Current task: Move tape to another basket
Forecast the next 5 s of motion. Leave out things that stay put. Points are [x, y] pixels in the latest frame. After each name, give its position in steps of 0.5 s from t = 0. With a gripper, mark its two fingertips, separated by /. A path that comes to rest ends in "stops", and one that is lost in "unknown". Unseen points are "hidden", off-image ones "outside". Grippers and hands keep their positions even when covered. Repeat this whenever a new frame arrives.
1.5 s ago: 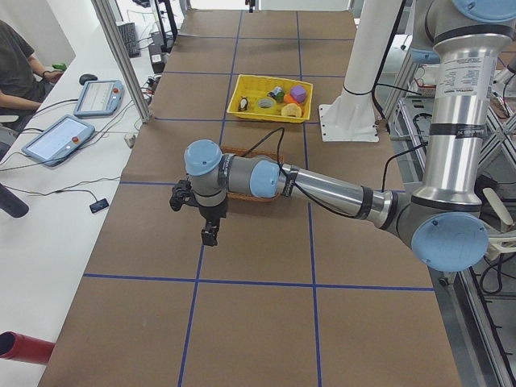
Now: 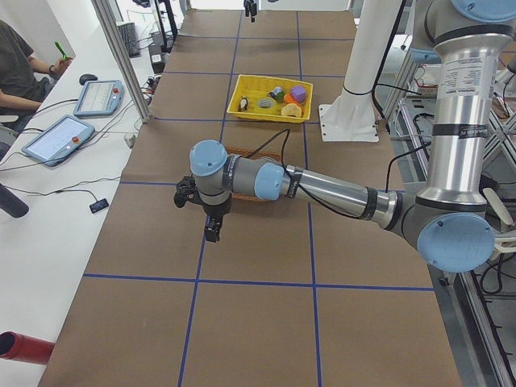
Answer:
yellow tape roll: [265, 106] [265, 106] [265, 106] [265, 106] [265, 106] [265, 105] [262, 103] [259, 100] [258, 92] [259, 79] [260, 67]
left gripper: [209, 240]/[215, 241] [209, 240]/[215, 240] [209, 238]/[216, 239] [210, 236]/[216, 238] [210, 237]/[216, 238] [210, 237]/[216, 238] [209, 234]/[216, 235] [209, 232]/[215, 232] [215, 193]/[221, 193] [226, 127]/[231, 128] [238, 81]/[243, 81]
right gripper: [252, 22]/[254, 22] [253, 33]/[255, 33] [255, 55]/[256, 54] [256, 77]/[257, 75] [260, 88]/[260, 86] [263, 99]/[264, 97] [261, 97]/[261, 95] [259, 95]/[259, 93] [259, 87]/[259, 85] [260, 75]/[260, 72] [263, 63]/[263, 61]

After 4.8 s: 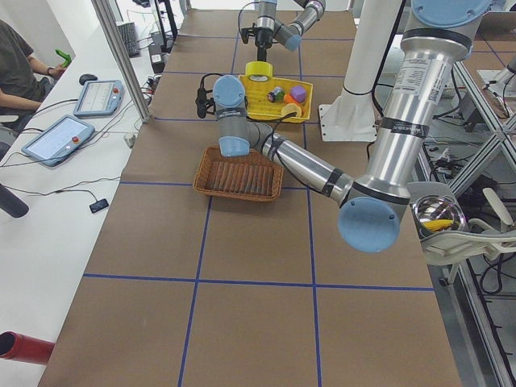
yellow tape roll: [259, 71] [261, 61] [263, 51] [268, 47] [273, 48] [279, 49] [271, 54] [263, 59] [253, 70] [237, 111] [229, 147]
left gripper: [233, 87]/[238, 87] [246, 72]/[250, 72] [258, 57]/[263, 57] [267, 50]/[271, 50] [271, 50]/[274, 50] [275, 50]/[278, 50] [268, 54]/[272, 54] [262, 58]/[265, 58] [253, 67]/[256, 67] [237, 104]/[240, 105] [228, 137]/[230, 138]
right gripper: [261, 67]/[261, 65] [265, 57]/[265, 55] [268, 48]/[269, 46] [272, 43]/[273, 41] [276, 43]/[277, 41] [279, 43]/[280, 41] [273, 48]/[274, 45] [267, 52]/[269, 50] [259, 55]/[260, 52] [250, 45]/[251, 43] [245, 38]/[247, 36]

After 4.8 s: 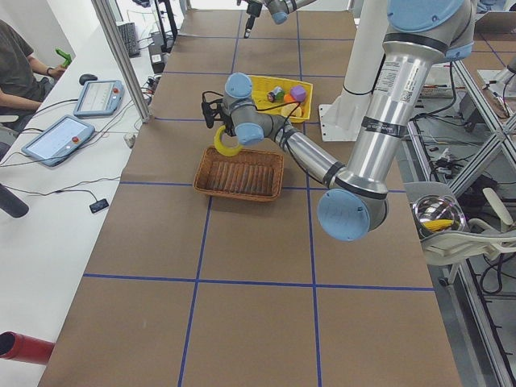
yellow tape roll: [228, 141] [229, 155] [231, 169] [234, 172] stops
left gripper: [227, 131]/[230, 132] [228, 147]/[230, 146] [229, 162]/[231, 159] [233, 166]/[234, 163] [226, 159]/[227, 156] [204, 184]/[208, 182] [183, 226]/[190, 226] [184, 250]/[191, 250] [187, 266]/[193, 267] [190, 265]/[196, 266] [194, 264]/[199, 265]
right gripper: [245, 38]/[247, 36] [245, 37]/[246, 36] [244, 36]/[246, 36] [245, 37]/[247, 36] [244, 35]/[246, 34] [242, 25]/[245, 25] [242, 13]/[245, 13] [245, 11]/[247, 11] [247, 10]/[249, 10] [247, 12]/[250, 12] [248, 14]/[250, 14]

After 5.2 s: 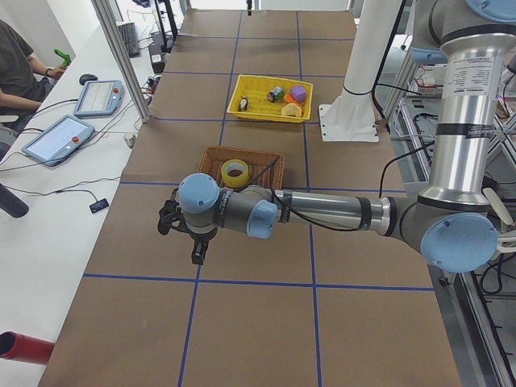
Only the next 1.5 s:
left gripper: [195, 264]/[201, 264] [196, 266]/[201, 266] [198, 270]/[204, 271] [204, 277]/[210, 278]

